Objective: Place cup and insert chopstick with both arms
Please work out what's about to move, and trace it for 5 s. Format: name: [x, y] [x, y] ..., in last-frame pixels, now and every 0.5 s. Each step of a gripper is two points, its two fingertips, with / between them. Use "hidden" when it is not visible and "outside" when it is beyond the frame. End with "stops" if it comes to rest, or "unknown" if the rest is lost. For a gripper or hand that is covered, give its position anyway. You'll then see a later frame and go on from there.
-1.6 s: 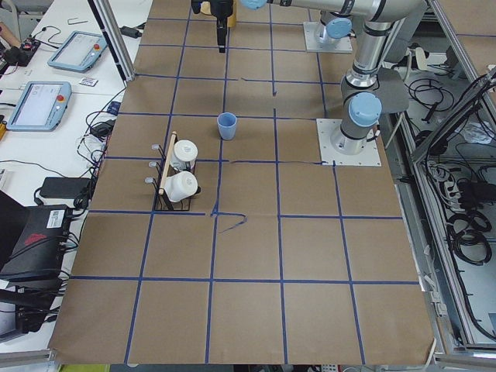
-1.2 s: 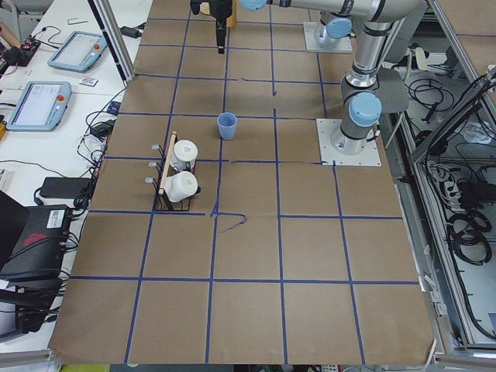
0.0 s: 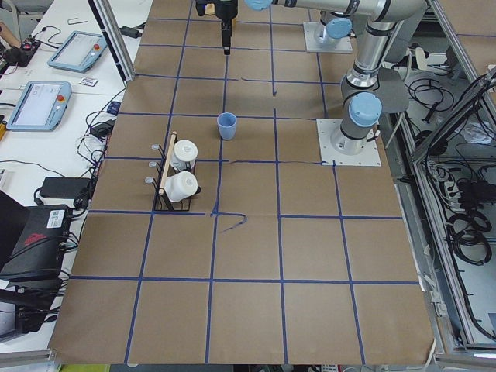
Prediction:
robot's left gripper: [227, 55]/[228, 41] [227, 56]/[227, 42] [228, 57]/[228, 42] [227, 58]/[228, 43] [226, 58]/[228, 43] [225, 52]/[227, 36] [226, 55]/[227, 39] [228, 57]/[229, 41] [223, 67]/[226, 51] [218, 104]/[222, 90] [229, 120]/[232, 106]

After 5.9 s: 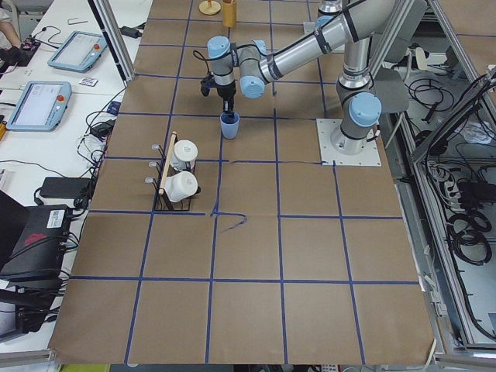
light blue cup: [229, 126] [227, 103] [224, 80] [222, 66] stops
robot's left gripper: [231, 117]/[231, 117] [232, 96]/[232, 95] [226, 66]/[225, 65] [222, 58]/[222, 57] [224, 60]/[221, 55] [219, 52]/[217, 40] [229, 34]/[233, 21] [239, 45]/[241, 32] [232, 57]/[235, 42] stops
robot's right gripper: outside outside [229, 1]/outside [232, 1]/outside [233, 1]/outside [235, 1]/outside outside outside outside outside outside

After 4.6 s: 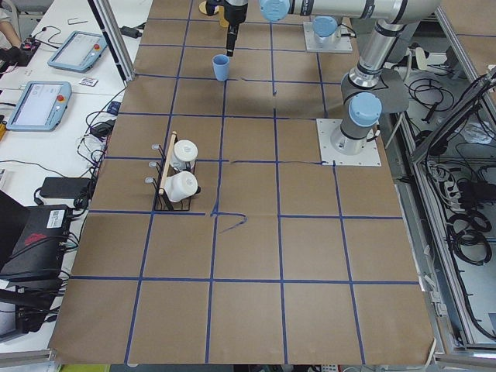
pink chopstick: hidden hidden hidden [221, 9] [222, 21] [222, 32] [222, 39] [223, 47] [223, 53] stops
robot's right gripper: outside outside outside outside [225, 7]/[227, 7] [222, 11]/[224, 11] [220, 17]/[222, 17] [218, 20]/[222, 20] [210, 16]/[228, 16] [213, 4]/[231, 3] outside

